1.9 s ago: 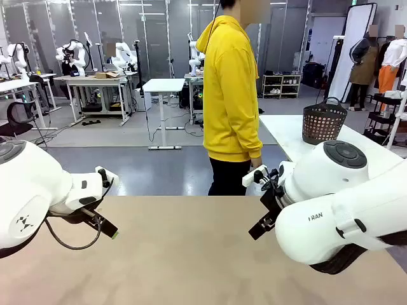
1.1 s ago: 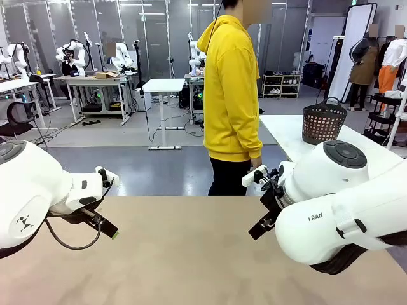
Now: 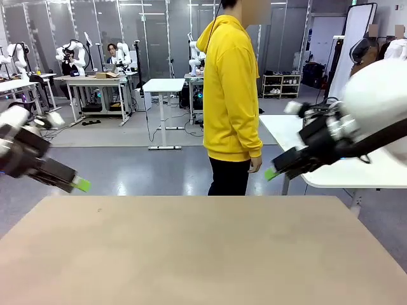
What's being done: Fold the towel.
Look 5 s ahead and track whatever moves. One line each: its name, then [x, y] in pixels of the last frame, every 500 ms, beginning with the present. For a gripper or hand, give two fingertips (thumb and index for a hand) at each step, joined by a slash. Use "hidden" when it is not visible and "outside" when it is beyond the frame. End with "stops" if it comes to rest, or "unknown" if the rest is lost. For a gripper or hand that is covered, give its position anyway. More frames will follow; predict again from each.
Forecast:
hand on the left: [258, 169]/[252, 172] [258, 169]/[252, 172] [258, 170]/[252, 173] [259, 171]/[253, 174] [260, 174]/[253, 178] [257, 182]/[250, 185] [253, 182]/[247, 185] [253, 170]/[247, 173] [252, 158]/[246, 161] [250, 158]/[245, 162] [248, 158]/[244, 162]
robot's left gripper: [95, 195]/[79, 193] [17, 161]/[21, 177] outside outside outside outside stops
robot's right gripper: [283, 180]/[262, 181] [339, 188]/[331, 168] [385, 194]/[389, 167] [400, 196]/[404, 168] outside outside stops

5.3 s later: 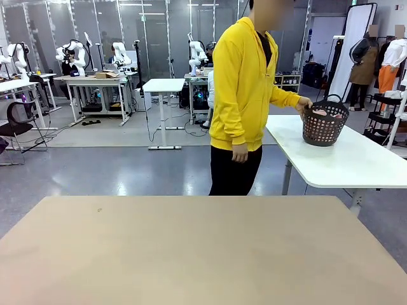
black perforated basket: [324, 123] [311, 132] [297, 142] [302, 165] [306, 188] [307, 193] stops
pink towel: [323, 125] [309, 135] [296, 146] [301, 168] [306, 191] [305, 197] [291, 143] [260, 110] [189, 201] [192, 216] [192, 199]
hand on the left: [247, 158]/[243, 162] [212, 167]/[209, 172] [178, 175]/[176, 181] [228, 148]/[226, 154] [279, 120]/[277, 126] [313, 171]/[317, 178] [274, 121]/[277, 127] [227, 77]/[227, 85] [192, 159]/[186, 170] [202, 184]/[199, 194] [203, 151]/[205, 163]
hand on the right: [310, 106]/[306, 113] [302, 112]/[298, 118] [294, 119]/[290, 123] [303, 140]/[302, 142] [311, 161]/[314, 161] [313, 165]/[316, 164] [315, 165]/[316, 165] [318, 164]/[318, 166] [317, 158]/[323, 161] [283, 139]/[300, 144] [228, 172]/[231, 179]

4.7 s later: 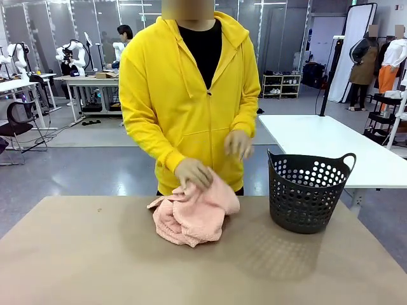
pink towel: [194, 211] [191, 191] [186, 177] [191, 186] [187, 194] [179, 190] [170, 186] [178, 184] [185, 182] [190, 179] [194, 176]
hand on the left: [209, 173]/[211, 184] [199, 137]/[201, 149] [166, 111]/[171, 122] [145, 153]/[146, 164] [118, 174]/[123, 182] [105, 158]/[109, 167] [91, 142]/[96, 153] [100, 138]/[104, 150] [107, 134]/[110, 146] [111, 130]/[114, 141] [115, 126]/[118, 136]
hand on the right: [227, 153]/[234, 158] [228, 185]/[230, 193] [225, 179]/[221, 187] [242, 146]/[235, 153] [238, 151]/[231, 163] [244, 146]/[237, 158] [249, 141]/[243, 153] [262, 139]/[255, 150] [271, 137]/[265, 147] [277, 134]/[272, 143] [282, 132]/[277, 140]
robot's left gripper: outside outside outside outside outside outside outside outside outside outside/[5, 99] [23, 123]/[35, 98]
robot's right gripper: outside outside outside outside outside outside outside outside outside [368, 109]/[365, 121] [338, 106]/[335, 125]

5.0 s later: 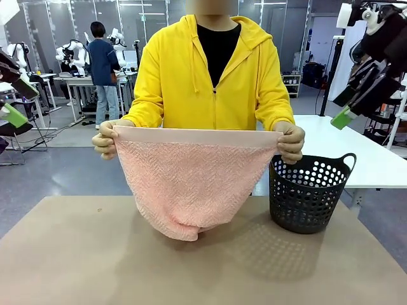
hand on the left: [115, 126]/[118, 136] [114, 126]/[117, 136] [113, 126]/[116, 136] [110, 124]/[113, 134] [108, 122]/[110, 133] [107, 122]/[109, 132] [107, 121]/[109, 132] [107, 121]/[110, 132] [110, 129]/[112, 139] [118, 158]/[118, 169] outside
hand on the right: [282, 132]/[277, 140] [282, 132]/[278, 140] [282, 131]/[278, 139] [281, 129]/[277, 138] [280, 128]/[276, 137] [279, 127]/[275, 136] [279, 126]/[275, 135] [279, 124]/[275, 133] [278, 125]/[274, 133] [274, 128]/[272, 137] outside
robot's left gripper: [23, 123]/[35, 98] [22, 124]/[35, 98] [49, 113]/[65, 85] [83, 98]/[104, 73] [108, 108]/[128, 86] [118, 135]/[136, 115] [122, 148]/[139, 129] [130, 153]/[139, 141] [135, 150]/[136, 148] stops
robot's right gripper: [338, 106]/[335, 125] [338, 105]/[336, 124] [319, 93]/[321, 115] [274, 74]/[282, 98] [263, 92]/[271, 114] [254, 126]/[260, 145] [252, 140]/[257, 159] [252, 148]/[255, 160] [252, 154]/[253, 156] stops

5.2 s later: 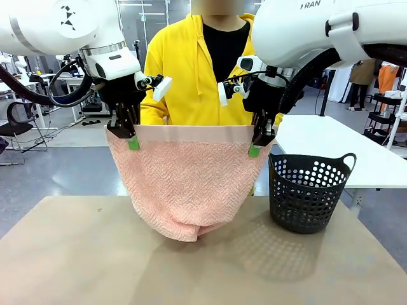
hand on the left: outside outside [198, 121]/[196, 129] [198, 119]/[195, 126] [198, 114]/[194, 120] [197, 109]/[192, 114] [245, 105]/[242, 113] [247, 112]/[246, 119] [256, 116]/[253, 122] [234, 107]/[231, 121] [204, 111]/[201, 122]
hand on the right: outside outside [217, 112]/[219, 117] outside outside outside outside outside outside [238, 111]/[234, 120] [218, 107]/[216, 116]

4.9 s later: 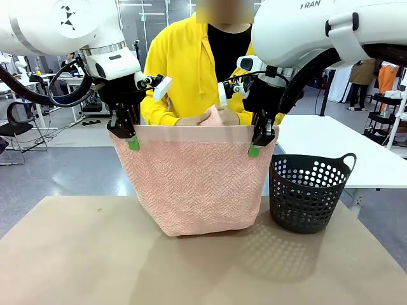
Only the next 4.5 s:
pink towel: [196, 175] [194, 173] [192, 162] [196, 169] [194, 167] [194, 170] [193, 173] stops
hand on the left: [211, 113]/[206, 125] [177, 103]/[179, 110] [160, 93]/[163, 107] [157, 113]/[159, 120] [146, 120]/[142, 128] [122, 120]/[121, 128] [109, 121]/[105, 132] [111, 123]/[113, 137] [111, 124]/[114, 137] [114, 123]/[117, 136]
hand on the right: [218, 107]/[216, 116] outside [245, 93]/[244, 103] [241, 104]/[239, 113] [250, 113]/[249, 119] [271, 117]/[270, 125] [277, 121]/[279, 131] [276, 123]/[274, 133] stops
robot's left gripper: [136, 148]/[137, 148] [136, 148]/[137, 148] [136, 148]/[137, 148] [136, 148]/[137, 148] [136, 148]/[137, 148] [136, 148]/[137, 148] [136, 148]/[137, 148] [136, 148]/[137, 148] [136, 148]/[137, 148] [130, 153]/[141, 139]

